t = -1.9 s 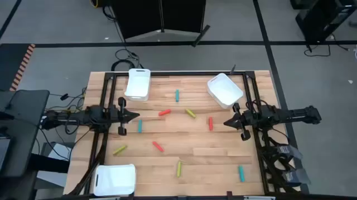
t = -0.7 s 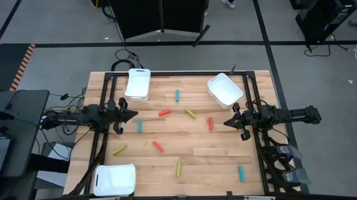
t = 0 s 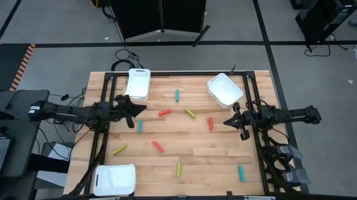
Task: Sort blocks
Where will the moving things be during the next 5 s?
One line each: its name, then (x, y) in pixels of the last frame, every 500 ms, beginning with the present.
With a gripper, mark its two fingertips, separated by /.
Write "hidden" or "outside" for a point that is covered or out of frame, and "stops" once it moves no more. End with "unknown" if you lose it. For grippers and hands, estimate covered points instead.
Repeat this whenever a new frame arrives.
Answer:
robot's left gripper: (148, 107)/(148, 107) (147, 114)/(151, 117) (140, 119)/(146, 121) (138, 123)/(144, 125) (135, 125)/(141, 126) (138, 126)/(142, 127) (141, 126)/(144, 127) (154, 106)/(157, 108) (140, 85)/(144, 87) (136, 79)/(139, 80) (139, 79)/(142, 80)
robot's right gripper: (223, 123)/(223, 122) (225, 117)/(224, 116) (235, 108)/(235, 107) (235, 108)/(235, 107) (235, 106)/(235, 105) (235, 105)/(235, 104) (235, 105)/(235, 104) (235, 105)/(235, 104) (231, 107)/(231, 106) (221, 109)/(221, 107) (210, 109)/(210, 108)

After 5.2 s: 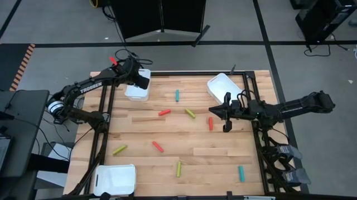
red cylinder block: (165, 112) (165, 112) (165, 112) (165, 112) (165, 112) (165, 112) (161, 120) (146, 147) (139, 158) (132, 164) (126, 169)
robot's left gripper: (138, 79)/(141, 80) (137, 80)/(141, 81) (140, 75)/(146, 78) (137, 76)/(142, 79) (140, 83)/(144, 88) (140, 88)/(144, 93) (141, 92)/(144, 97) stops
robot's right gripper: (208, 110)/(208, 109) (208, 111)/(208, 108) (202, 115)/(203, 108) (179, 116)/(179, 108) (169, 116)/(167, 108) (166, 117)/(164, 111) (163, 119)/(163, 116) (145, 155)/(144, 152) (139, 160)/(138, 157) (124, 177)/(122, 174) (125, 175)/(124, 173)

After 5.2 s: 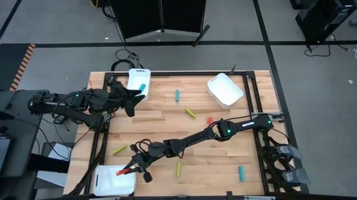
red cylinder block: (123, 171) (121, 178) (118, 183) (113, 179) stops
lime green cylinder block: (119, 150) (119, 150) (119, 150) (119, 150) (119, 150) (119, 150) (119, 150) (119, 151) hidden hidden (197, 86)
robot's left gripper: (141, 91)/(145, 96) (141, 91)/(145, 95) (141, 91)/(145, 96) (141, 97)/(145, 101) (134, 115)/(138, 120) (121, 135)/(128, 143) (118, 143)/(125, 151) (118, 145)/(125, 152) (121, 148)/(123, 150) (139, 134)/(140, 136) (186, 96)/(187, 97)
robot's right gripper: (124, 174)/(123, 171) (126, 173)/(125, 170) (127, 175)/(124, 168) (129, 150)/(127, 144) (170, 125)/(171, 118) (186, 119)/(187, 112) (186, 119)/(187, 112) (186, 119)/(187, 112) (186, 118)/(187, 111) (192, 112)/(194, 105) (208, 110)/(210, 103)

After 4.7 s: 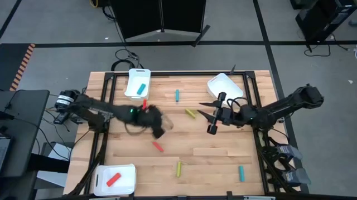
lime green cylinder block: hidden (197, 86) (218, 81) (221, 95) (222, 98) stops
robot's left gripper: (159, 120)/(160, 121) (200, 88)/(202, 89) (221, 82)/(222, 83) (218, 78)/(224, 83) (201, 77)/(205, 82) (166, 89)/(169, 94) (153, 97)/(156, 104) (149, 101)/(151, 109) stops
robot's right gripper: (197, 110)/(200, 103) (213, 113)/(215, 106) (216, 120)/(218, 112) (216, 121)/(218, 113) (215, 120)/(217, 112) (197, 114)/(200, 108) (193, 109)/(196, 104) (178, 101)/(182, 97) (184, 110)/(188, 104) (220, 152)/(223, 146) (239, 167)/(247, 162)

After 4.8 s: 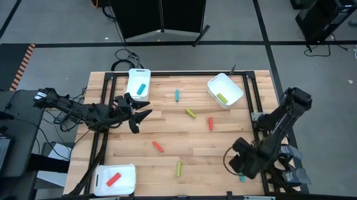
teal cylinder block: (242, 173) hidden hidden hidden hidden hidden (184, 123) (152, 89) (136, 84) (135, 87) (134, 91)
robot's left gripper: (150, 103)/(152, 110) (150, 102)/(152, 109) (150, 102)/(152, 109) (150, 102)/(152, 109) (150, 102)/(152, 109) (149, 100)/(151, 108) (145, 97)/(145, 104) (134, 90)/(132, 99) (133, 90)/(132, 99) (137, 92)/(136, 101) (153, 108)/(156, 115)
robot's right gripper: (237, 160)/(242, 155) (237, 175)/(246, 169) (239, 176)/(247, 171) (241, 176)/(246, 173) (241, 176)/(245, 173) (223, 156)/(226, 153) (177, 124)/(179, 121) (150, 91)/(152, 88) (135, 85)/(137, 81) (138, 78)/(141, 73) (178, 86)/(180, 80)

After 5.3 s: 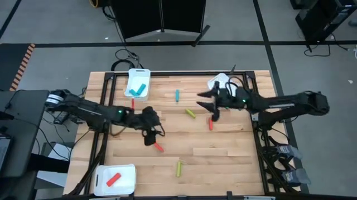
lime green cylinder block: (178, 169) (178, 169) (178, 169) hidden hidden hidden hidden hidden hidden (220, 86) (225, 93)
robot's left gripper: (161, 124)/(162, 132) (177, 132)/(176, 140) (182, 140)/(179, 148) (183, 156)/(178, 162) (183, 163)/(176, 168) (183, 165)/(176, 169) (183, 164)/(180, 166) (205, 133)/(204, 135) (222, 91)/(223, 93) (221, 84)/(224, 89) (224, 79)/(227, 86)
robot's right gripper: (196, 102)/(197, 94) (204, 118)/(205, 108) (210, 124)/(210, 113) (222, 121)/(222, 111) (222, 122)/(221, 111) (221, 122)/(221, 111) (222, 122)/(221, 111) (227, 118)/(227, 106) (232, 115)/(233, 104) (231, 116)/(232, 104) (226, 116)/(227, 105)

